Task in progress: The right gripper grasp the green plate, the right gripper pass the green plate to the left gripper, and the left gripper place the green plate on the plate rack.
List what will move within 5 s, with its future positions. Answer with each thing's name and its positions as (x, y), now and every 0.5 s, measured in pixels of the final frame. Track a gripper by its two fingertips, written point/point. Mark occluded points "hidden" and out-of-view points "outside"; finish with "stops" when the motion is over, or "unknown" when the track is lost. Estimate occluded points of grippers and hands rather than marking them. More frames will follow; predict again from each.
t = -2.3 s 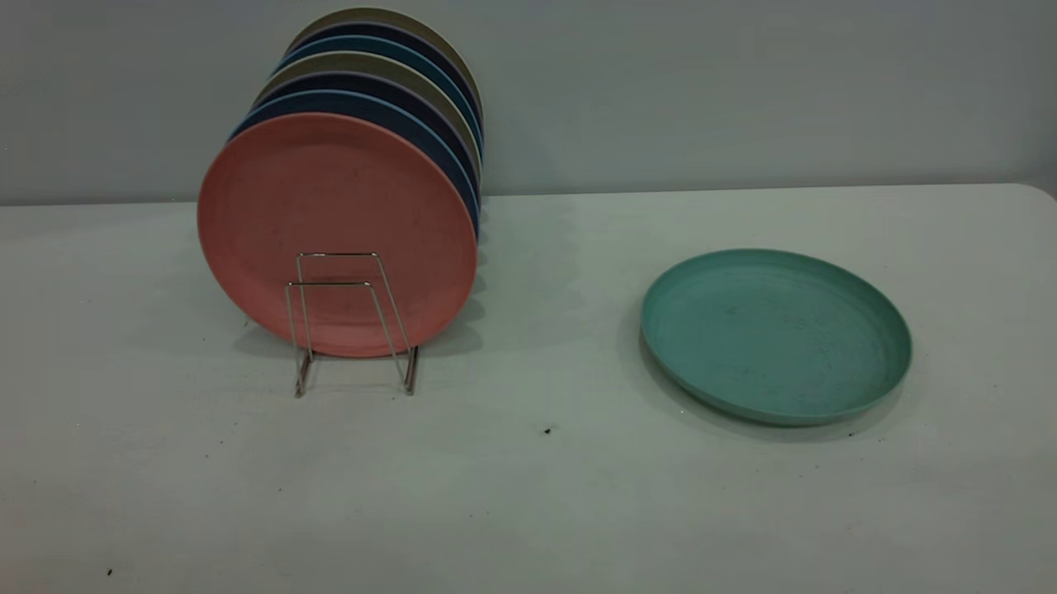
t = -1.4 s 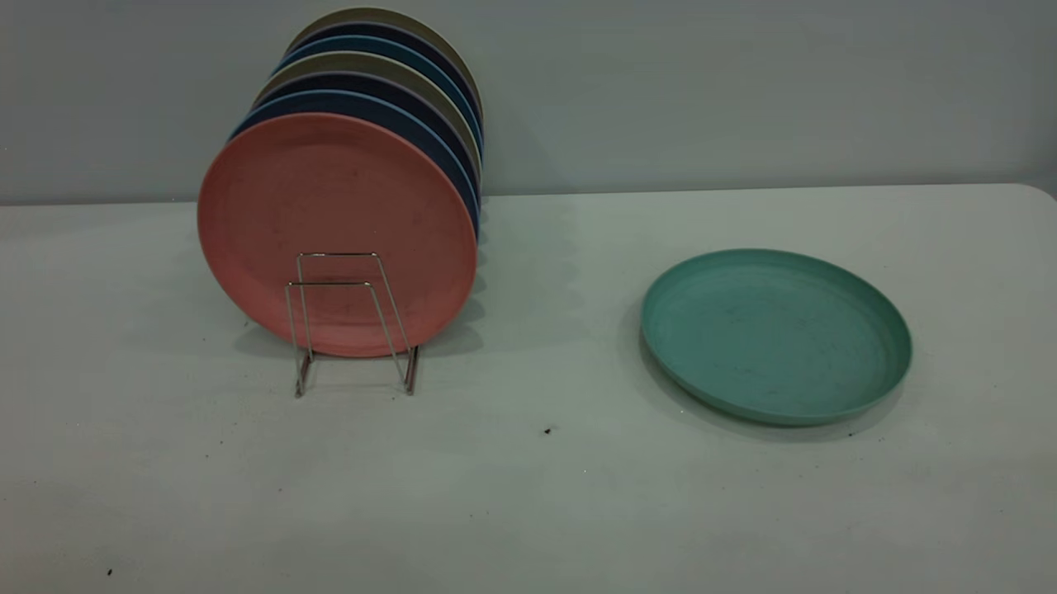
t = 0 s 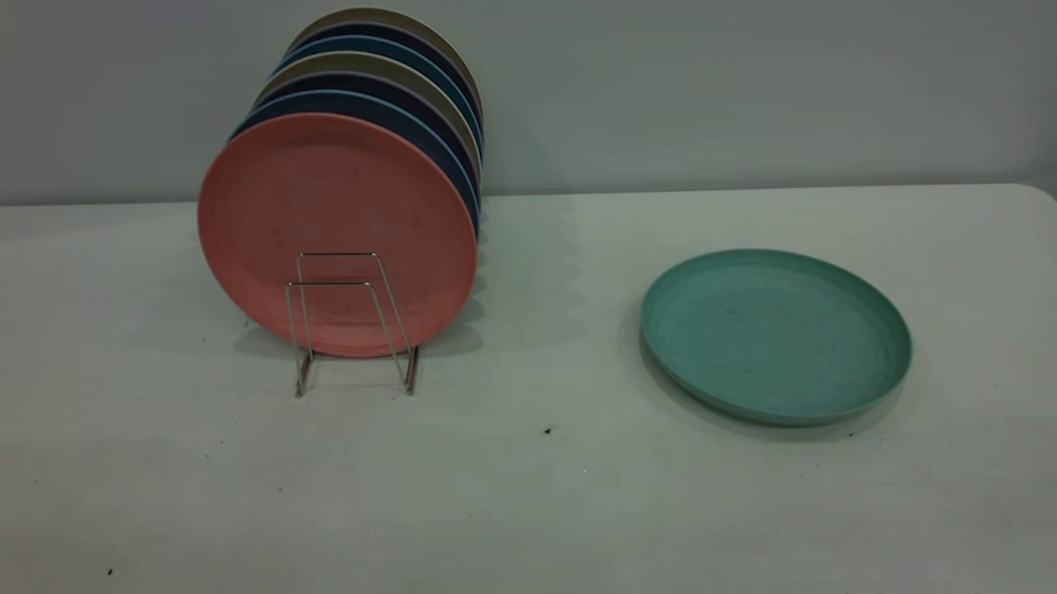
green plate: (776, 337) (776, 337) (776, 337) (776, 337) (776, 337) (770, 337) (793, 331) (611, 344) (475, 331) (350, 312) (312, 227)
robot's left gripper: outside outside outside/(27, 152) (85, 169)/(138, 146) (87, 171)/(139, 149) (87, 169)/(139, 147) (176, 243)/(224, 212) (285, 314)/(323, 280) (295, 312)/(328, 283) (282, 283)/(293, 280) (227, 125)/(229, 136)
robot's right gripper: outside outside (909, 231)/(962, 242) (898, 307)/(939, 325) (865, 328)/(903, 348) (873, 348)/(879, 351) (913, 296)/(914, 296) (734, 277)/(735, 277) (542, 253)/(543, 254) (601, 239)/(646, 254) (723, 273)/(768, 284)

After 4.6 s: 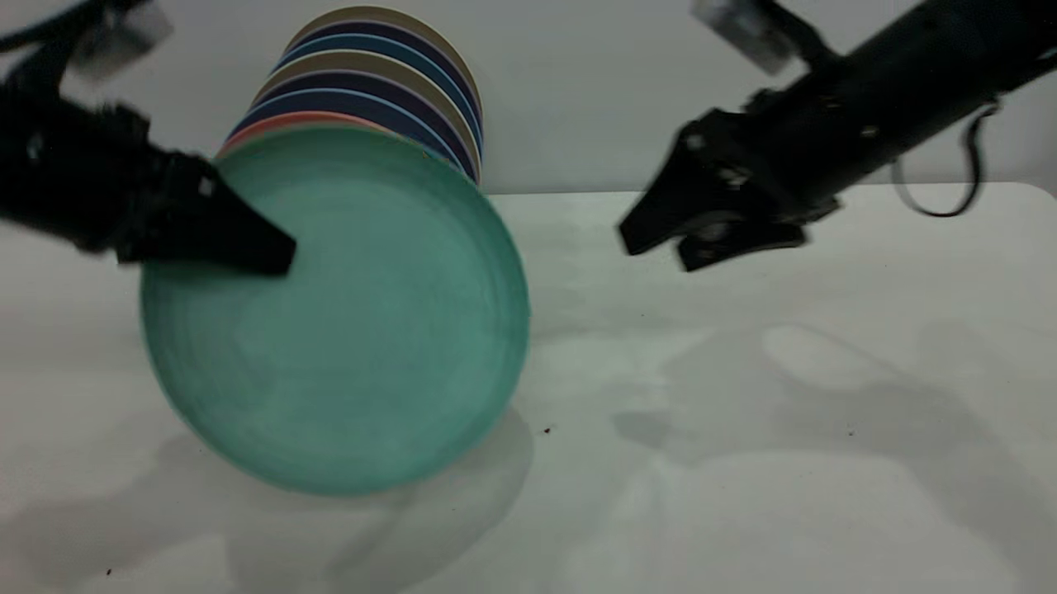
green plate: (335, 310) (309, 216) (282, 122) (283, 126) (299, 198) (317, 247) (325, 262) stops
robot's left gripper: (279, 266)/(289, 264) (227, 92)/(229, 104) outside/(261, 4) (275, 43)/(274, 58) (295, 129)/(294, 142) (306, 165)/(305, 182) (292, 91)/(287, 146) (45, 82)/(107, 79) outside outside outside
robot's right gripper: (620, 241)/(670, 257) (730, 278)/(773, 286) (749, 288)/(792, 292) (749, 289)/(792, 293) (753, 293)/(795, 297) (757, 298)/(800, 301) (758, 299)/(801, 302) (841, 295)/(895, 294) outside outside outside

